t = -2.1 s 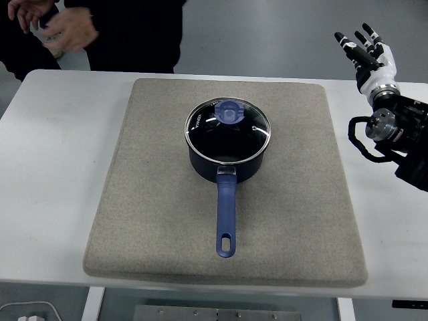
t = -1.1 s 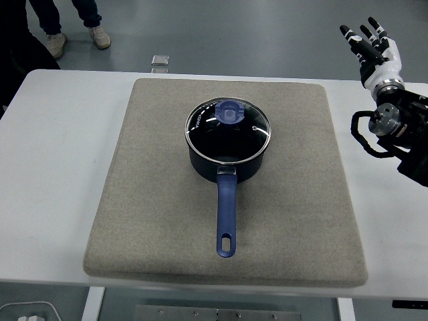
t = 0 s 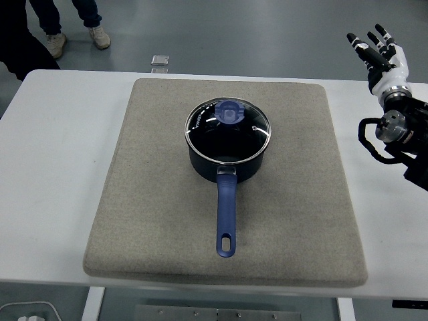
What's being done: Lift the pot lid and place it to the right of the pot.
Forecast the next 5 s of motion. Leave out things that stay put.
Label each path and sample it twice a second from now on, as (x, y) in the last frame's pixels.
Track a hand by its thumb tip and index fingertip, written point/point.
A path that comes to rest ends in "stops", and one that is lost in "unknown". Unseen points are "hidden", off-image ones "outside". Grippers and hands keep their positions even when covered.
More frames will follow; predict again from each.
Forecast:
white and black robot hand: (355, 44)/(348, 35) (362, 35)/(354, 25) outside outside outside outside (316, 44)/(274, 8) (286, 85)/(237, 42) (271, 101)/(226, 58) (264, 105)/(222, 62) (261, 112)/(220, 70)

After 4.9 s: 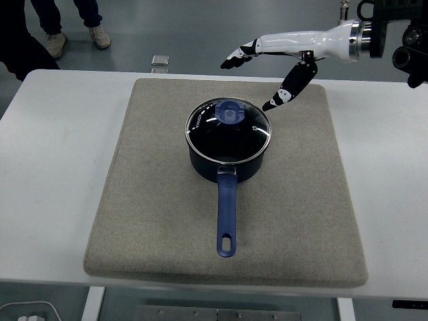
white and black robot hand: (263, 110)/(221, 67) (254, 122)/(216, 82) (257, 127)/(217, 87) (250, 127)/(205, 90) (249, 133)/(203, 99) (251, 133)/(205, 102) (251, 132)/(205, 100) (249, 131)/(204, 101) (246, 135)/(203, 107) (246, 135)/(205, 109) (246, 133)/(210, 115)

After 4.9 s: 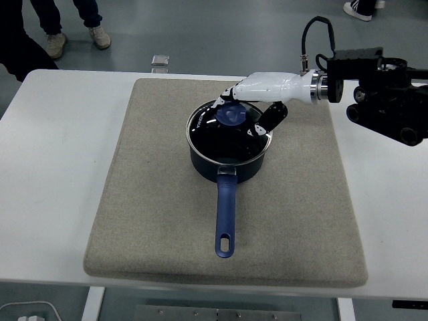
glass lid with blue knob: (229, 132) (231, 134) (233, 134) (236, 128) (267, 96) (299, 84) (326, 99) (347, 109) (342, 124) (329, 130) (318, 132)
dark saucepan with blue handle: (228, 155) (231, 158) (233, 159) stops
white and black robot hand: (246, 134)/(208, 114) (246, 131)/(214, 115) (248, 130)/(217, 116) (252, 123)/(220, 109) (277, 93)/(250, 78) (305, 80)/(282, 67) (330, 95)/(308, 85) (350, 105)/(328, 95) (346, 119)/(324, 109) (333, 124)/(312, 114) (323, 127)/(302, 116)

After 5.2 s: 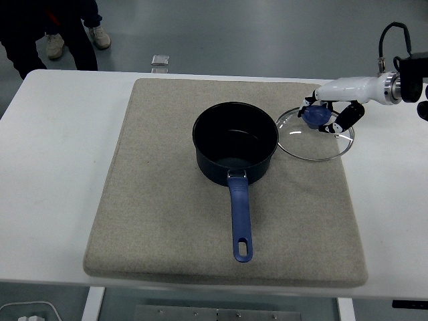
glass lid with blue knob: (315, 133) (311, 134) (311, 140) stops
white and black robot hand: (319, 128)/(298, 116) (315, 130)/(296, 116) (316, 137)/(297, 123) (318, 141)/(297, 124) (321, 144)/(296, 118) (325, 123)/(300, 92) (399, 65)/(403, 28) outside (366, 0)/(361, 0) (350, 39)/(342, 31) (353, 37)/(345, 27)

